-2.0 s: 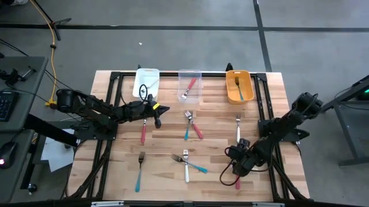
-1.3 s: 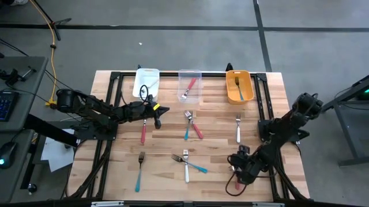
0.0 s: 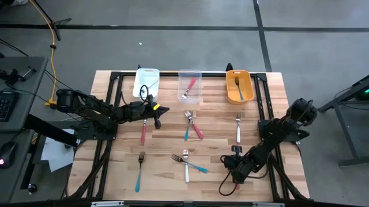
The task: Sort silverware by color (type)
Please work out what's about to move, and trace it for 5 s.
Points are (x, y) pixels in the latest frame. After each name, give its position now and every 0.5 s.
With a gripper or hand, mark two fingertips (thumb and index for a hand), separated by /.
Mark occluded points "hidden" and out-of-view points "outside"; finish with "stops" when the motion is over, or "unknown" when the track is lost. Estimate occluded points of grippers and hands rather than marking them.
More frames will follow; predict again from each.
white-handled fork: hidden hidden (206, 133) (201, 129) (195, 125) (192, 123) (191, 121) (182, 109) (162, 84) (146, 87) (145, 89)
robot's left gripper: (170, 109)/(170, 109) (170, 110)/(170, 110) (174, 114)/(175, 116) (189, 121)/(189, 129) (198, 119)/(197, 127) (200, 118)/(200, 126) (201, 122)/(201, 123) (199, 114)/(199, 115) (166, 87)/(166, 87) (154, 77)/(155, 77) (151, 80)/(151, 81)
robot's right gripper: (228, 167)/(228, 164) (225, 161)/(225, 158) (198, 133)/(198, 129) (191, 126)/(191, 122) (191, 126)/(191, 122) (191, 126)/(191, 121) (191, 126)/(190, 121) (197, 118)/(198, 108) (210, 106)/(211, 105) (212, 109)/(212, 109) (212, 109)/(212, 109)

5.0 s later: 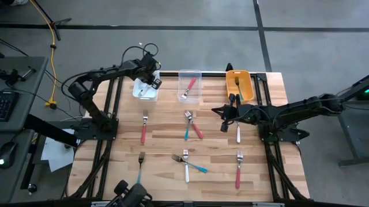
pink-handled fork: (194, 125) (194, 125) (194, 125) (194, 125) (194, 125) (195, 124) (197, 121) (199, 118) hidden hidden hidden
human hand: outside outside outside outside outside outside outside outside (209, 205)/(206, 200) (205, 202)/(200, 194) (202, 199)/(197, 192)
robot's left gripper: (151, 80)/(151, 81) (150, 81)/(151, 82) (152, 80)/(153, 82) (161, 97)/(162, 97) (162, 110)/(162, 111) stops
robot's right gripper: (212, 109)/(212, 109) (212, 110)/(212, 110) (209, 115)/(209, 114) (198, 124)/(200, 119) (191, 123)/(194, 118) (192, 122)/(194, 119) (193, 121)/(194, 119) (197, 106)/(197, 105) (196, 86)/(195, 85) (191, 85)/(190, 85) (190, 88)/(189, 88)

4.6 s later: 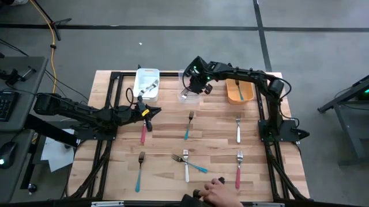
robot's left gripper: (161, 109)/(161, 109) (161, 109)/(162, 109) (161, 109)/(161, 109) (161, 108)/(161, 109) (163, 115)/(163, 115) (173, 137)/(173, 138) (175, 151)/(174, 156) (172, 152)/(168, 158) (176, 152)/(173, 156) (175, 155)/(173, 158) (173, 157)/(173, 157)
robot's right gripper: (191, 86)/(190, 85) (190, 89)/(189, 88) (188, 88)/(186, 86) (187, 89)/(186, 87) (191, 108)/(191, 108) (199, 123)/(199, 123) (201, 131)/(201, 131) stops

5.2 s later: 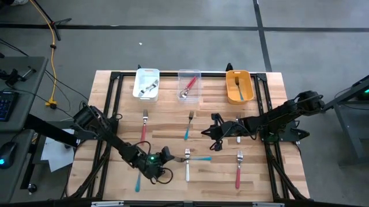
teal-handled fork: (192, 159) (192, 153) (195, 146) (197, 142) (199, 138) (209, 127) (236, 99) (241, 87) (239, 88) (237, 88) (235, 87)
robot's left gripper: (172, 158)/(172, 158) (174, 151)/(174, 151) (180, 146)/(180, 146) (181, 143)/(181, 143) (181, 142)/(181, 142) (176, 139)/(176, 142) (170, 126)/(171, 129) (162, 117)/(163, 120) (161, 117)/(161, 119) (162, 115)/(162, 116) (161, 112)/(161, 112)
robot's right gripper: (201, 133)/(201, 133) (202, 139)/(202, 136) (197, 146)/(197, 139) (192, 144)/(192, 139) (193, 142)/(193, 142) (201, 130)/(201, 130) (227, 92)/(227, 92) (235, 83)/(235, 83) (234, 86)/(235, 86) (233, 84)/(237, 83) (220, 88)/(221, 88)

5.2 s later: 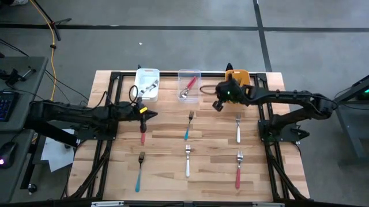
pink-handled fork: (144, 127) (144, 127) (144, 127) (144, 127) (147, 127) (150, 127) (151, 127) (155, 122) (160, 116) (166, 109) (178, 83)
robot's left gripper: (158, 114)/(158, 114) (151, 119)/(151, 119) (144, 122)/(146, 125) (143, 122)/(146, 125) (147, 127)/(147, 127) (162, 117)/(162, 117) (152, 122)/(153, 126) (153, 125)/(154, 129) (156, 128)/(156, 128) (172, 111)/(172, 111) (183, 82)/(183, 82)
robot's right gripper: (215, 92)/(215, 92) (207, 102)/(207, 102) (207, 108)/(207, 108) stops

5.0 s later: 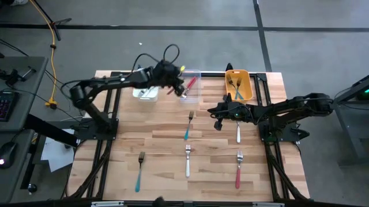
pink-handled fork: (178, 83) (188, 83) (186, 86) stops
robot's left gripper: (183, 82)/(183, 82) (193, 79)/(193, 79) (190, 80)/(190, 80) (188, 80)/(189, 81) (190, 83)/(190, 83) (177, 94)/(177, 94) (168, 99)/(168, 100) (167, 100)/(167, 100) (167, 102)/(167, 102) stops
robot's right gripper: (207, 111)/(207, 111) (208, 111)/(208, 111) (208, 111)/(208, 111) (209, 112)/(209, 112) (207, 110)/(207, 110) (193, 107)/(193, 107) (190, 98)/(190, 98) (190, 100)/(190, 100) (193, 111)/(193, 111) (224, 119)/(225, 118) (238, 125)/(241, 123)

